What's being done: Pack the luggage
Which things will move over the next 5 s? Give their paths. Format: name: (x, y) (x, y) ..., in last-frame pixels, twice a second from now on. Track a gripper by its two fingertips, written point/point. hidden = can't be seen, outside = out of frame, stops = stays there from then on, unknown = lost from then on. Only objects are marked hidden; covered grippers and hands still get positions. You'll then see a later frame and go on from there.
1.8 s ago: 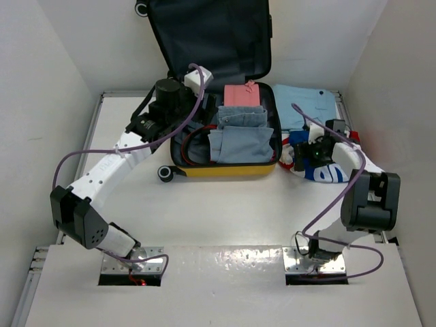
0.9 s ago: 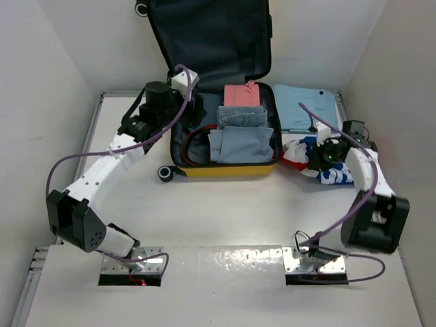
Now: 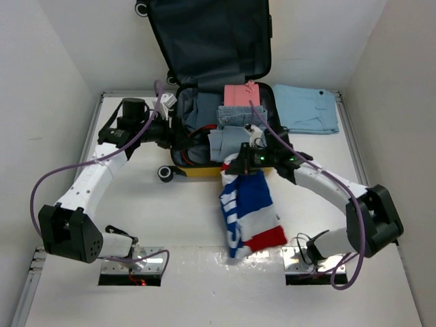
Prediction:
blue, white and red sweatshirt: (250, 209) (235, 213) (227, 215) (227, 215) (218, 206) (194, 173) (190, 148) (187, 124) stops
robot's left gripper: (182, 139)/(194, 143) (189, 148)/(200, 158) (182, 180)/(193, 188) (189, 178)/(201, 187) (201, 179)/(201, 179) (190, 131)/(190, 131) (194, 94)/(194, 94) (186, 82)/(186, 82) (175, 84)/(192, 80) (114, 53)/(140, 51) (111, 85)/(134, 80)
robot's right gripper: (226, 172)/(226, 172) (217, 169)/(228, 164) (253, 153)/(267, 150) (253, 158)/(267, 156) (254, 160)/(267, 158) (254, 164)/(267, 161) (257, 164)/(269, 162) (256, 160)/(269, 159) (216, 148)/(228, 137) (195, 150)/(209, 152) (196, 149)/(197, 149)

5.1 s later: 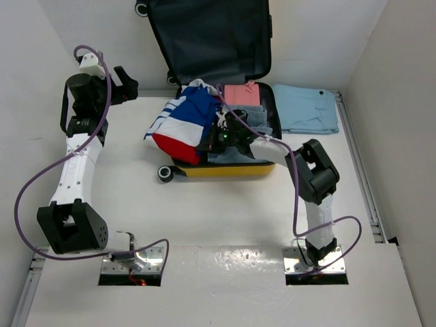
blue, white and red sweatshirt: (185, 123) (193, 120) (199, 123) (201, 125) stops
folded light blue garment: (306, 110) (306, 110) (306, 110) (306, 110) (306, 110) (306, 110) (306, 110) (305, 110) (313, 130) (317, 141) (320, 139)
robot's left gripper: (113, 85)/(135, 82) (146, 108)/(163, 112) (186, 127)/(195, 132) (191, 139)/(201, 145) (192, 92)/(205, 101) (189, 158)/(199, 164) (192, 137)/(207, 145) (182, 121)/(197, 126) (171, 104)/(187, 110) stops
robot's right gripper: (197, 148)/(198, 149) (214, 128)/(215, 128) (228, 134)/(229, 134) (229, 134)/(242, 134) (247, 121)/(261, 119) (290, 116)/(305, 117) (286, 118)/(300, 119) (282, 116)/(286, 116) (313, 145)/(313, 145) (298, 160)/(309, 155) (298, 164)/(307, 154)

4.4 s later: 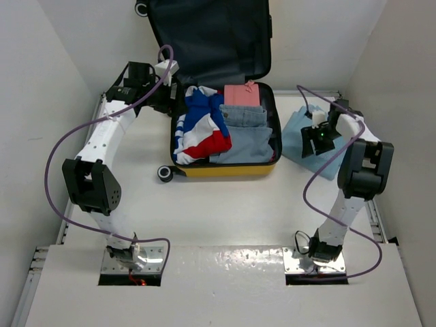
folded light blue garment: (316, 142) (319, 139) (321, 135) (307, 123) (288, 100) (272, 88) (257, 94) (244, 105) (231, 116) stops
robot's left gripper: (172, 105)/(188, 111) (170, 104)/(187, 111) (167, 104)/(184, 110) (163, 104)/(180, 108) (154, 113)/(171, 115) (149, 114)/(165, 116) (144, 118)/(160, 119) (144, 121)/(160, 121) (135, 86)/(153, 86) (138, 47)/(149, 44) (162, 41)/(172, 42)
robot's right gripper: (303, 157)/(315, 155) (296, 168)/(307, 158) (305, 152)/(306, 152) (317, 102)/(318, 102) (287, 78)/(288, 79) (276, 57)/(276, 57) (221, 80)/(221, 80) (196, 113)/(197, 113) (197, 99)/(207, 105) (277, 75)/(288, 79) (296, 101)/(305, 108)

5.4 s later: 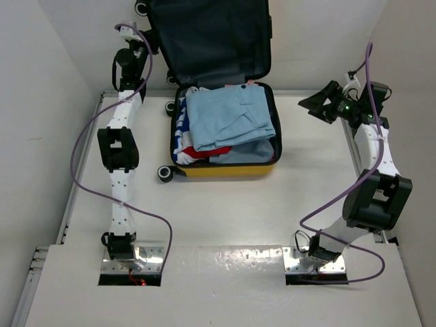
yellow Pikachu suitcase: (218, 90) (220, 104) (225, 117) (228, 121) (221, 123) (214, 123) (218, 123) (224, 123) (224, 123) (222, 128) (228, 133)
robot's left gripper: (156, 29)/(157, 29) (160, 49)/(160, 49) (140, 135)/(159, 164) (124, 133)/(147, 143) (129, 135)/(151, 139) (108, 114)/(132, 114) (155, 132)/(169, 136) (122, 126)/(142, 128) (118, 158)/(137, 156) (135, 177)/(149, 169) (159, 185)/(168, 175)
robot's right gripper: (300, 103)/(308, 111) (299, 112)/(307, 119) (327, 119)/(337, 125) (312, 128)/(323, 135) (261, 140)/(274, 137) (298, 129)/(312, 131) (288, 139)/(301, 143) (280, 125)/(289, 132) (272, 124)/(274, 125) (277, 139)/(278, 140) (276, 166)/(277, 167)

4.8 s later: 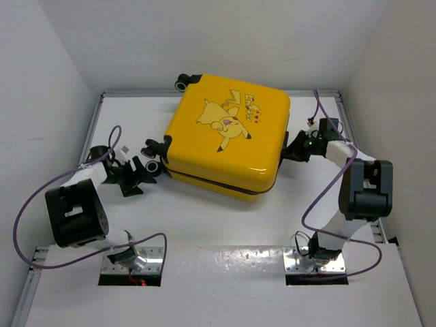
yellow Pikachu suitcase: (224, 136) (232, 128) (234, 126) (234, 126) (220, 128) (202, 129) (202, 129) (202, 129) (199, 124) (194, 121) (193, 121)
robot's left gripper: (145, 191)/(156, 181) (163, 157)/(171, 145) (135, 127)/(144, 115) (154, 175)/(163, 166) (162, 137)/(170, 128) (125, 119)/(135, 106) (122, 168)/(131, 155) (144, 188)/(149, 181) (156, 184)/(161, 172) (133, 154)/(137, 142) (145, 168)/(151, 159)
robot's right gripper: (281, 156)/(282, 157) (268, 171)/(273, 175) (305, 154)/(315, 158) (307, 134)/(311, 138) (274, 150)/(278, 153) (251, 172)/(254, 174) (269, 163)/(274, 164) (266, 152)/(270, 154) (248, 164)/(253, 166) (220, 175)/(226, 177) (245, 154)/(250, 156)

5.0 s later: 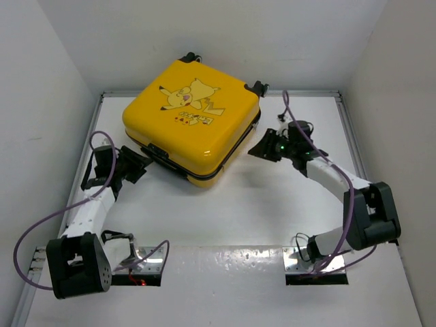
yellow Pikachu suitcase: (193, 121) (193, 121) (194, 121) (183, 124) (178, 126) stops
robot's left gripper: (146, 169)/(152, 160) (159, 171)/(165, 162) (163, 165)/(163, 165) (134, 158)/(134, 158) (126, 159)/(126, 159) stops
robot's right gripper: (248, 152)/(253, 154) (269, 147)/(275, 149) (277, 145)/(283, 148) (273, 136)/(281, 135) (239, 158)/(244, 155) (226, 155)/(232, 151) (224, 156)/(227, 155) (225, 156)/(230, 154) (224, 155)/(227, 154) (227, 153)/(227, 153) (236, 149)/(236, 149)

